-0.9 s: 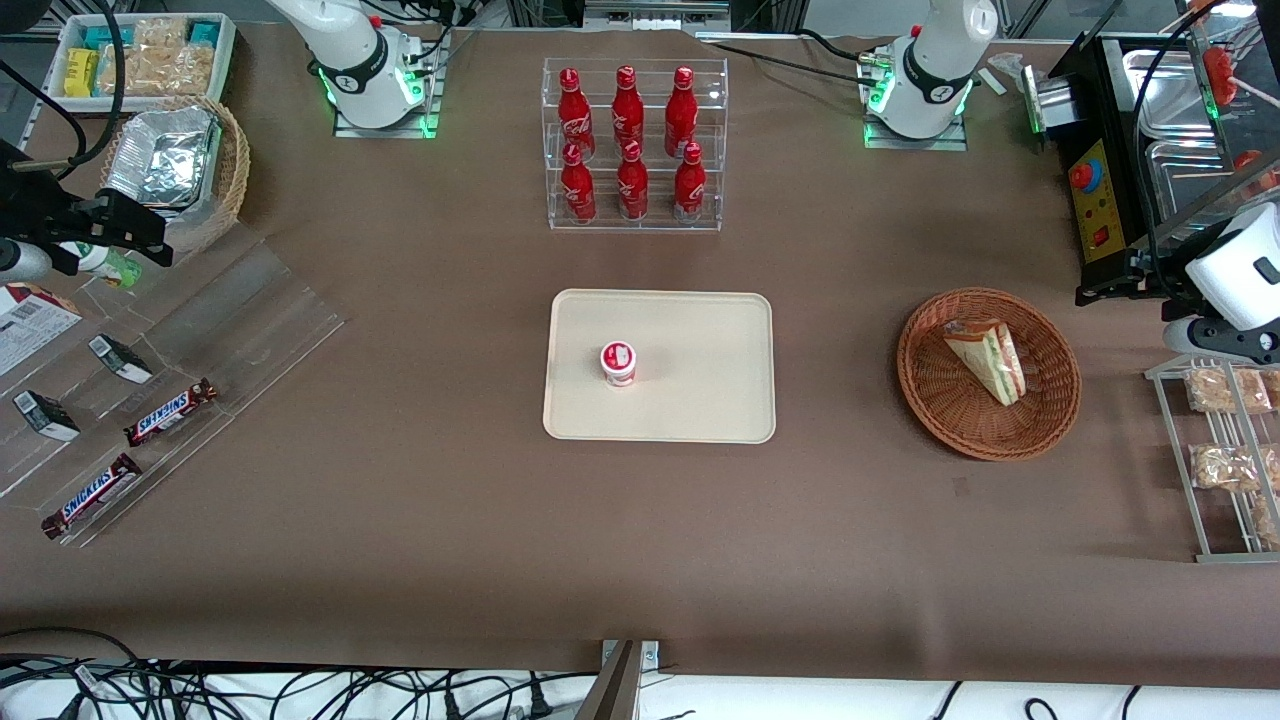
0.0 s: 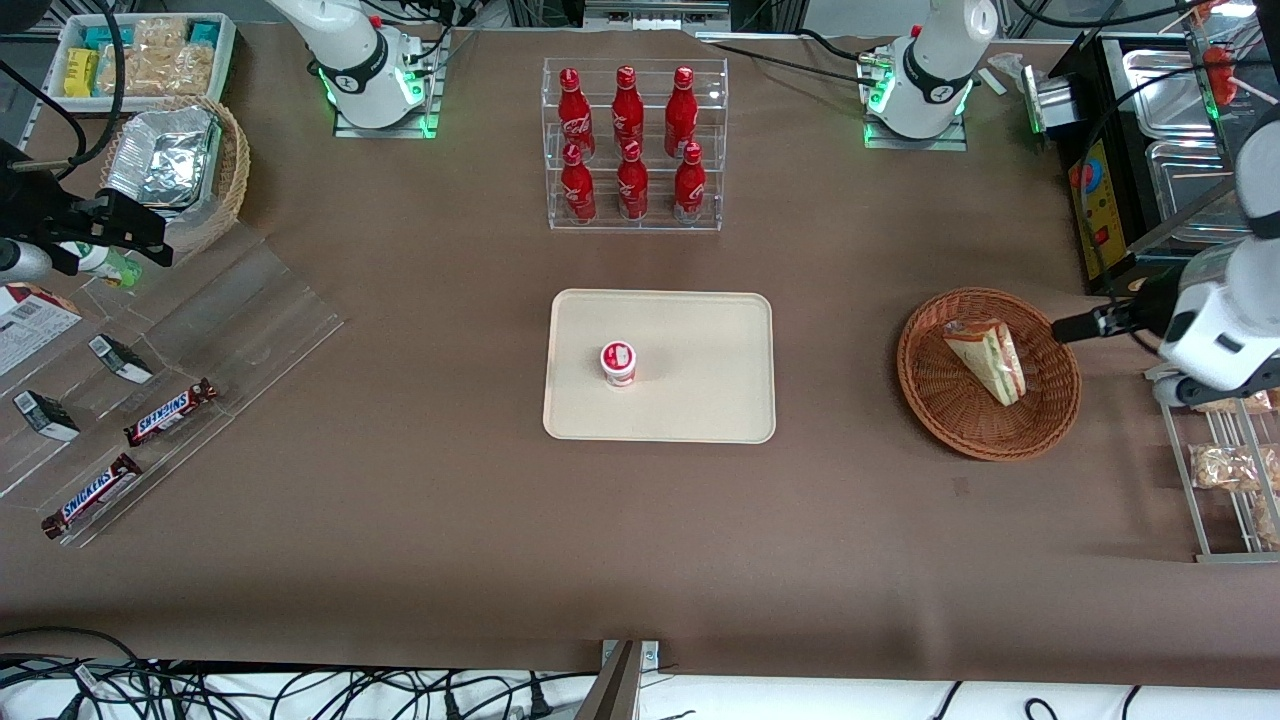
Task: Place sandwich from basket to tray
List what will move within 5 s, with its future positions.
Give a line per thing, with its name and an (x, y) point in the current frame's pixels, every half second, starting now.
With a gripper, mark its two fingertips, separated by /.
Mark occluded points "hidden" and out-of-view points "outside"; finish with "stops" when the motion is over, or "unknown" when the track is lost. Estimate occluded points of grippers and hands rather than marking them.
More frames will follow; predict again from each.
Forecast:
wrapped triangular sandwich: (988, 358) (988, 358) (988, 358) (988, 358) (988, 358) (988, 358) (987, 358) (952, 344) (916, 331) (878, 319) (783, 334)
gripper: (1057, 332)/(1126, 316) (1010, 364)/(1057, 332) (1001, 361)/(1035, 317) (974, 356)/(1013, 318) (964, 348)/(1007, 315) (972, 348)/(1014, 315) (981, 348)/(998, 334) (989, 344)/(1001, 335) (978, 319)/(993, 309) (878, 290)/(896, 283) (754, 278)/(771, 275)

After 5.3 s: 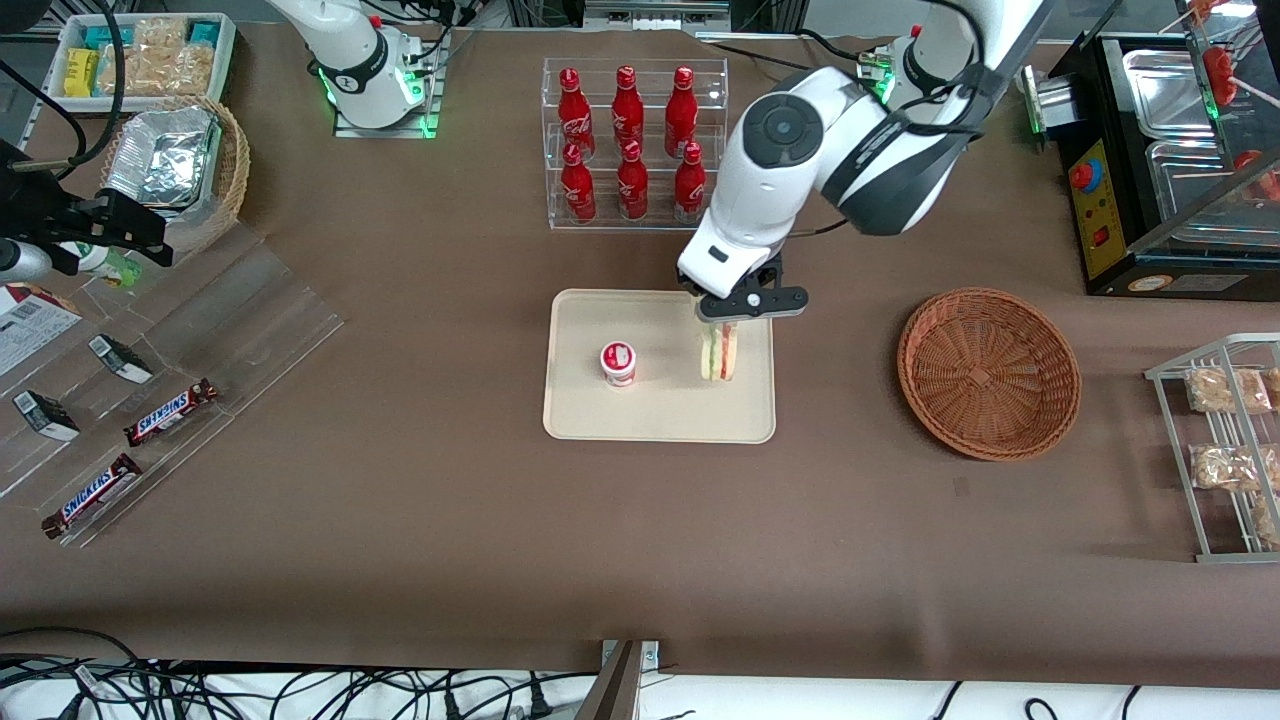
gripper: (709, 301)/(725, 299) (701, 329)/(717, 327) (695, 332)/(711, 329) (692, 330)/(707, 328) (693, 334)/(708, 332) (692, 333)/(706, 330) (682, 331)/(710, 326) (670, 343)/(724, 331) (702, 340)/(763, 322) (868, 343)/(941, 326) (1006, 353)/(1078, 350)

